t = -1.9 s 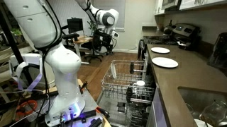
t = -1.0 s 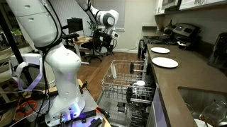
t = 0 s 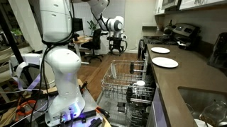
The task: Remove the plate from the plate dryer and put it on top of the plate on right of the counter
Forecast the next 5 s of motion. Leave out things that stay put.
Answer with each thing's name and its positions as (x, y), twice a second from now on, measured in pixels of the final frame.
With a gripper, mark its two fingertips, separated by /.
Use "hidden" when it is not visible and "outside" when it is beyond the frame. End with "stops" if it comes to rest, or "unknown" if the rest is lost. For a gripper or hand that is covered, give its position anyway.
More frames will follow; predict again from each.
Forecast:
gripper: (119, 56)/(112, 55) (120, 57)/(112, 55) (119, 57)/(111, 56) (118, 58)/(111, 57) (118, 60)/(111, 59) (117, 62)/(110, 61) (117, 64)/(110, 63) (115, 65)/(111, 65) (113, 65)/(112, 65) stops

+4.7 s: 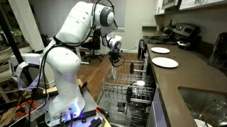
gripper: (113, 66)/(113, 65) (113, 64)/(112, 63) (114, 63)/(110, 62) (116, 63)/(109, 61) (116, 63)/(109, 62) (116, 65)/(109, 63) (114, 66)/(111, 65) (113, 65)/(112, 65) (113, 65)/(113, 65) (113, 63)/(112, 63) (114, 62)/(111, 61)

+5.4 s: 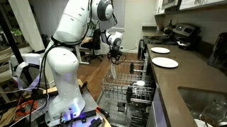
gripper: (115, 63)/(109, 62) (115, 64)/(108, 62) (114, 65)/(109, 64) (112, 66)/(110, 65) (113, 66)/(112, 66) (113, 66)/(112, 65) (113, 65)/(112, 65) (113, 62)/(112, 62) (113, 63)/(111, 63) (115, 64)/(110, 63) (116, 66)/(109, 64)

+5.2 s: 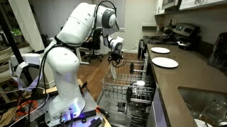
gripper: (116, 66)/(109, 64) (114, 66)/(110, 65) (113, 66)/(112, 66) (114, 66)/(113, 66) (113, 65)/(113, 65) (113, 65)/(113, 65) (113, 64)/(113, 64) (113, 63)/(112, 63) (113, 63)/(112, 63) (112, 62)/(112, 62) (112, 61)/(112, 61)

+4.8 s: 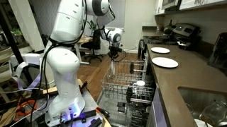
white plate: (113, 67) (113, 67) (112, 67) (112, 68) (112, 67) (113, 66) (115, 66) (115, 66) (115, 66) (117, 66) (120, 65)
gripper: (112, 61)/(112, 61) (112, 60)/(111, 60) (112, 61)/(111, 61) (112, 62)/(111, 61) (111, 61)/(111, 61) (111, 60)/(111, 60) (113, 60)/(113, 60) (113, 60)/(113, 60) (113, 60)/(113, 60) (115, 60)/(115, 60) (117, 59)/(116, 59)

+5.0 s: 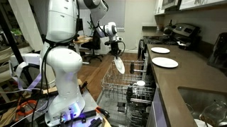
white plate: (120, 65) (122, 64) (124, 63) (125, 62) (126, 61) (127, 61) (127, 61) (128, 60) (132, 58) stops
gripper: (117, 59)/(116, 59) (119, 58)/(118, 59) (119, 58)/(119, 58) (120, 58)/(119, 58) (122, 56)/(121, 57) (122, 55)/(122, 56) (122, 56)/(122, 56) (122, 56)/(122, 56) (126, 54)/(126, 54) (128, 53)/(127, 53) (128, 53)/(127, 53)

